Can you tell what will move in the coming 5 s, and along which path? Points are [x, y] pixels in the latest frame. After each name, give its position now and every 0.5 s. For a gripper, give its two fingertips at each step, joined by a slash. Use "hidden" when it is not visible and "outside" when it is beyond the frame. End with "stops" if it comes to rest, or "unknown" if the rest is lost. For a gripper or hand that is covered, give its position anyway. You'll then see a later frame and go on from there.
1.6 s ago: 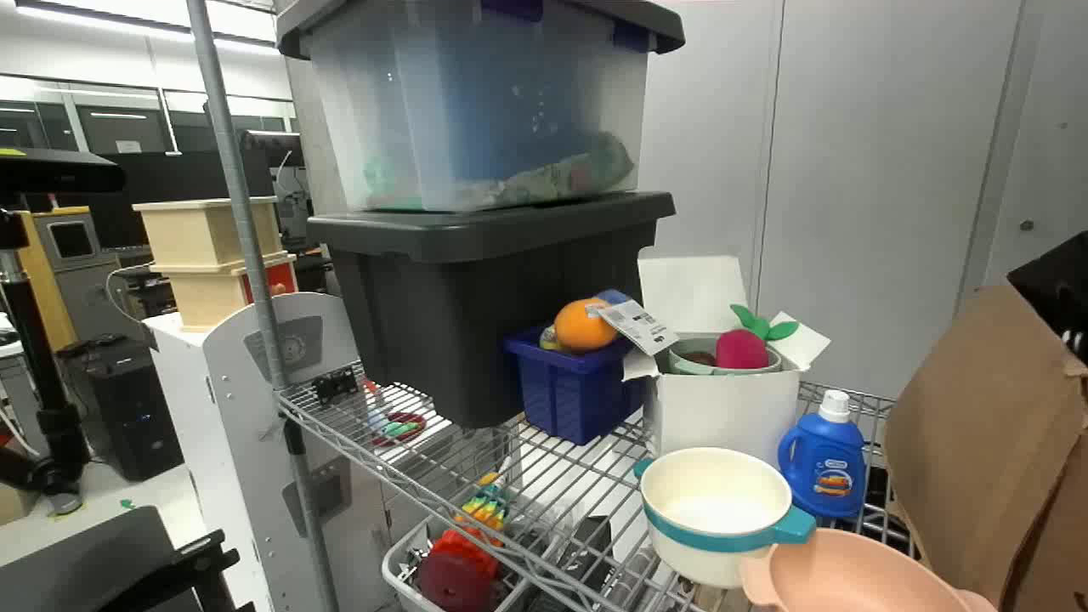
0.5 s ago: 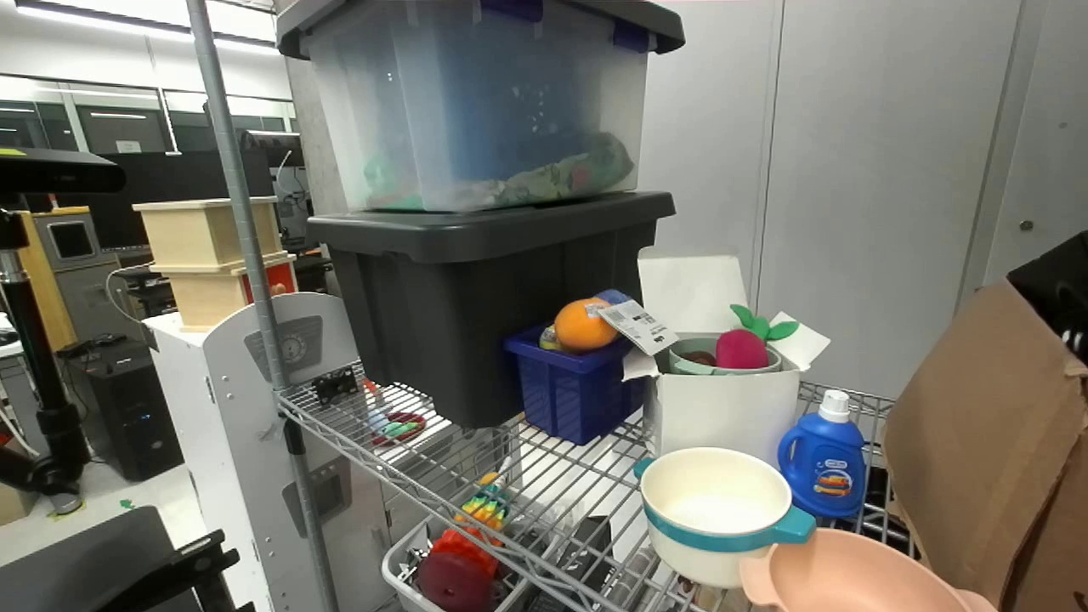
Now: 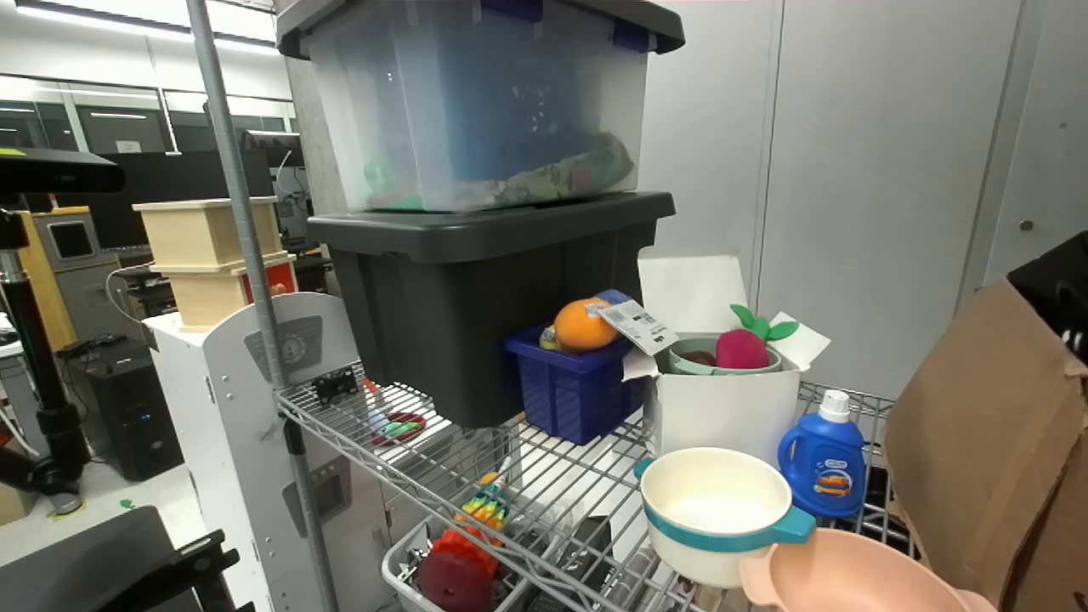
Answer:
gripper: outside outside outside outside outside outside outside/[339, 19] [477, 173]/[413, 198] [571, 281]/[499, 280] [660, 304]/[585, 299] [694, 336]/[619, 328]

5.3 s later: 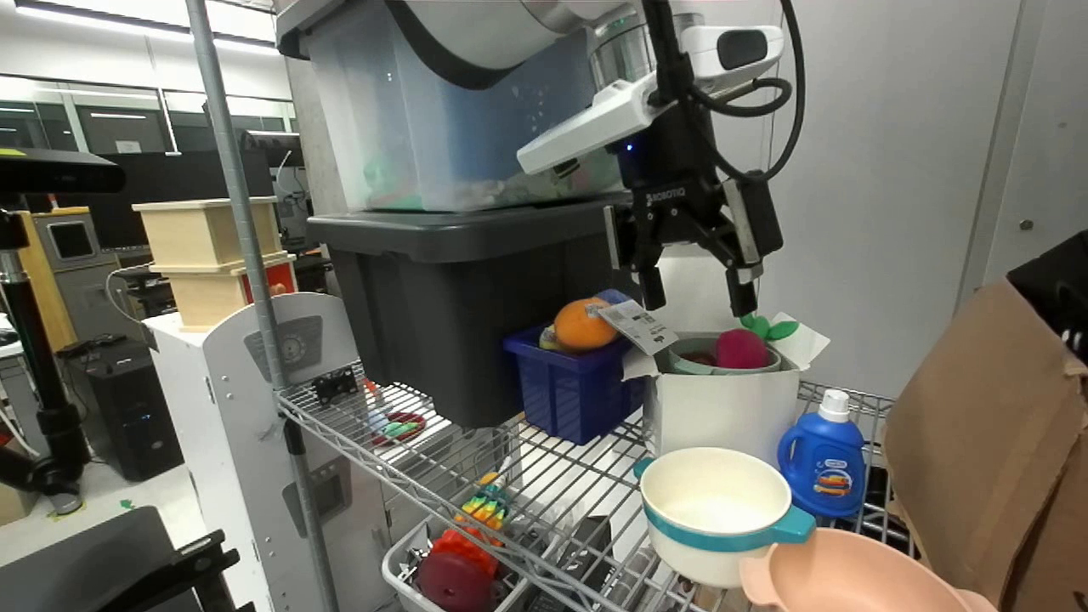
gripper: [744, 313]/[662, 309] [754, 309]/[672, 304] [748, 274]/[670, 270] [778, 254]/[699, 252] [791, 241]/[709, 243] [793, 279]/[711, 277] [798, 292]/[716, 288] [776, 311]/[699, 303] [771, 304]/[696, 296] [766, 337]/[691, 325] [748, 370]/[677, 356]

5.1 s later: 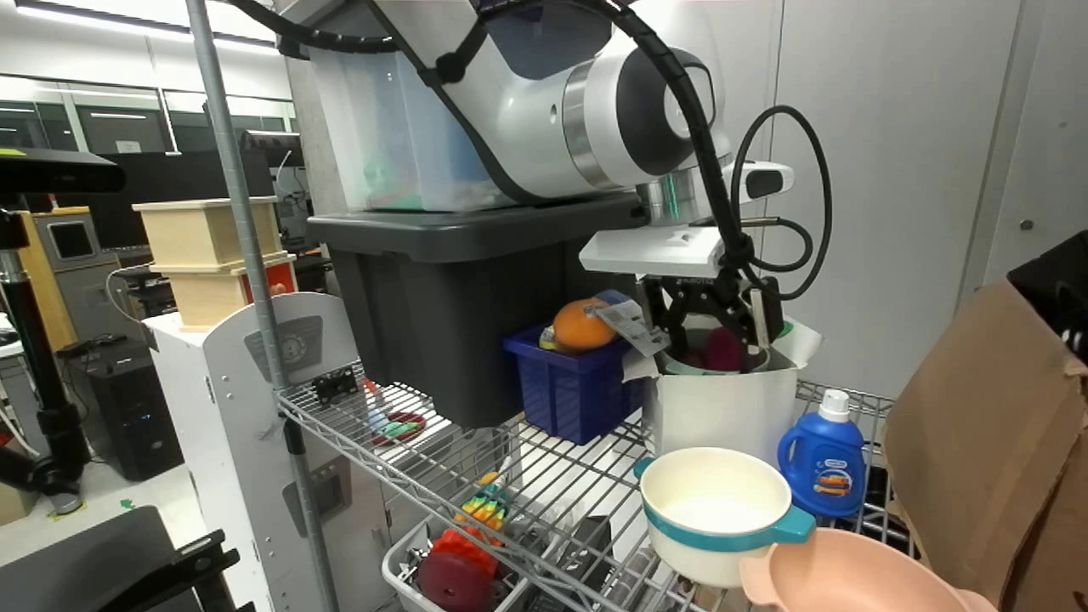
pink plush radish with green leaves: [736, 347] [737, 351] [745, 363] [746, 364] [746, 361] [752, 366] [755, 369] [755, 366] [760, 367] [767, 372] [777, 376]
white cardboard box: [721, 401] [724, 404] [728, 409] [728, 409] [728, 408] [730, 412] [731, 413] [729, 411] [731, 411] [735, 415] [740, 417]
pale green bowl: [716, 364] [719, 367] [727, 373] [728, 374] [728, 373] [731, 377] [733, 379] [730, 376] [733, 376] [738, 381] [746, 382]
small dark brown toy: [694, 362] hidden hidden hidden hidden hidden hidden [711, 381] [712, 381] stops
gripper: [747, 371]/[685, 359] [750, 388]/[727, 384] [745, 407]/[743, 407] [748, 408]/[743, 406] [747, 398]/[744, 397] [747, 403]/[743, 403] [749, 408]/[745, 407] [748, 395]/[744, 395] stops

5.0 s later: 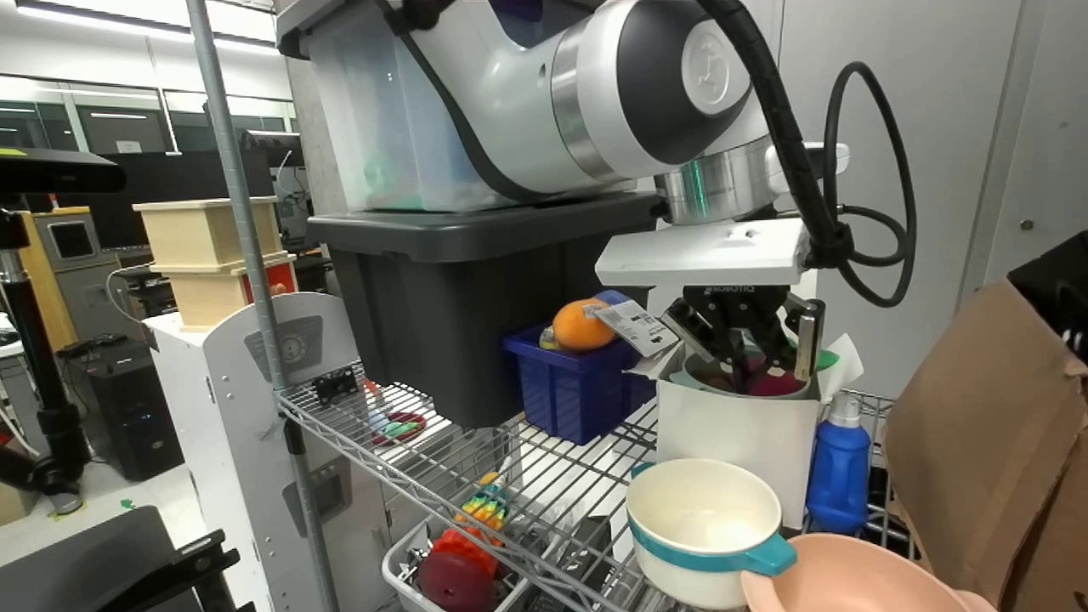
gripper: [753, 394]/[749, 393] [754, 395]/[749, 395] [769, 383]/[717, 378] [780, 351]/[686, 347] [761, 341]/[672, 337] [764, 327]/[676, 325] [776, 327]/[689, 324] [787, 336]/[701, 332] [797, 350]/[710, 344] [800, 368]/[712, 360] [799, 379]/[712, 369]

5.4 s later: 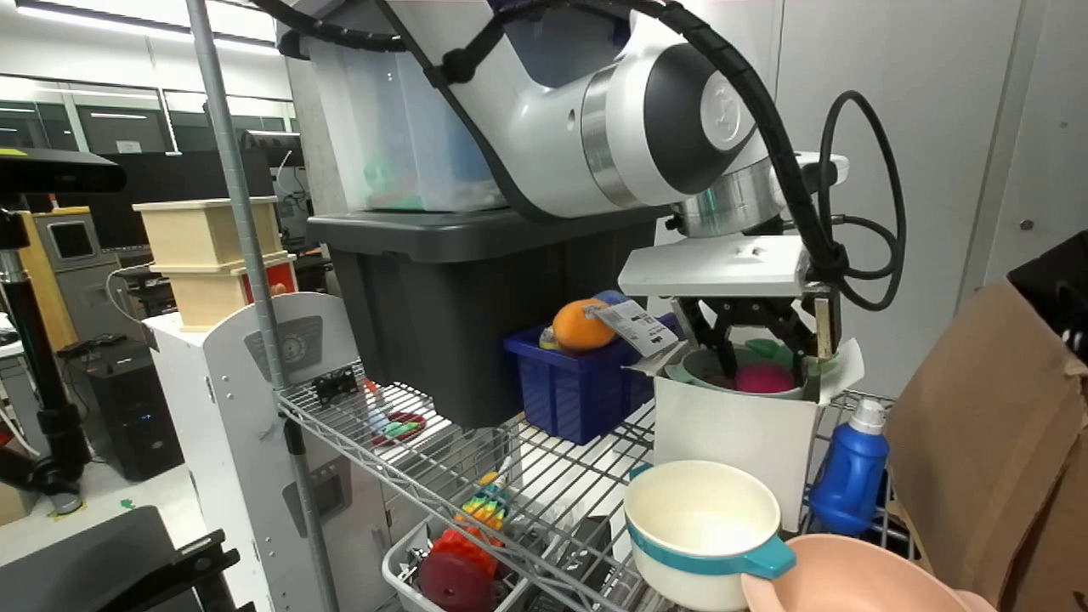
pink plush radish with green leaves: [770, 376] [772, 376] [773, 376] [796, 371] [807, 350] [797, 319] [779, 294] [751, 313] [722, 374] [695, 432] [694, 442]
white cardboard box: [741, 418] [743, 418] [743, 418] [755, 419] [767, 420] stops
pale green bowl: [743, 382] [745, 382] [745, 382] [757, 383] [770, 384] stops
blue detergent bottle: [850, 471] [852, 471] [852, 471] [862, 475] [883, 482] [888, 485] stops
small dark brown toy: [717, 384] hidden hidden hidden [746, 384] stops
gripper: [800, 382]/[732, 375] [774, 382]/[757, 380] [768, 380]/[760, 380] [794, 374]/[785, 374] [810, 337]/[801, 337] [804, 305]/[794, 306] [772, 279]/[762, 280] [772, 294]/[761, 295] [739, 376]/[728, 375] [698, 422]/[689, 421] [696, 467]/[687, 464]

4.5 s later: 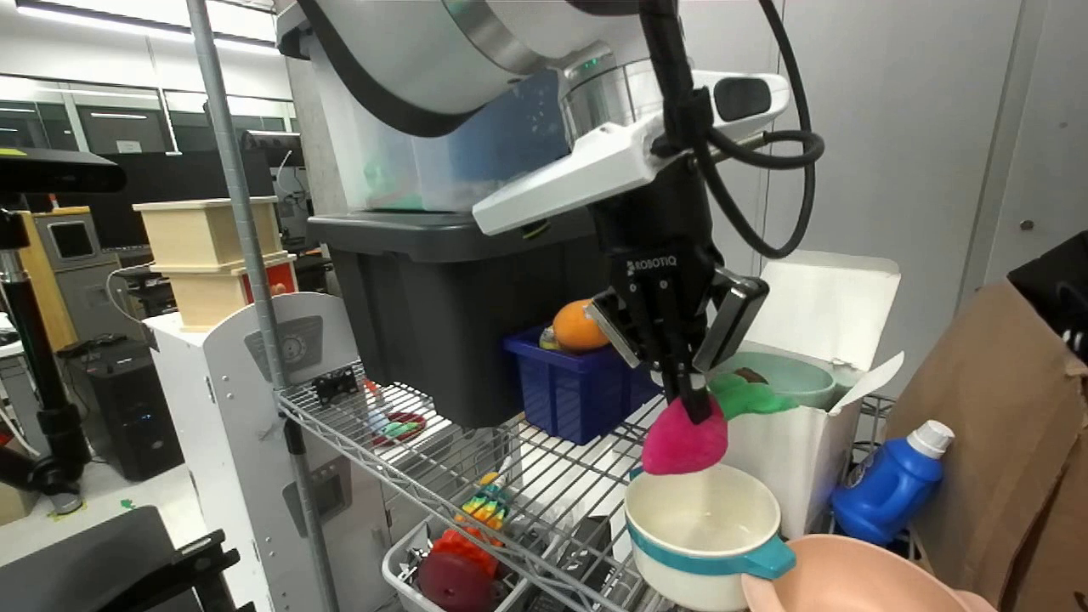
pink plush radish with green leaves: [695, 432] [694, 441] [692, 451] [695, 495] [697, 532] stops
gripper: [699, 418]/[690, 417] [695, 466]/[686, 464] [695, 444]/[687, 442] [722, 434]/[684, 425] [753, 410]/[670, 394] [718, 384]/[638, 370] [669, 356]/[601, 340] [657, 348]/[593, 329] [628, 335]/[574, 311] [612, 341]/[564, 314] [605, 333]/[561, 306]

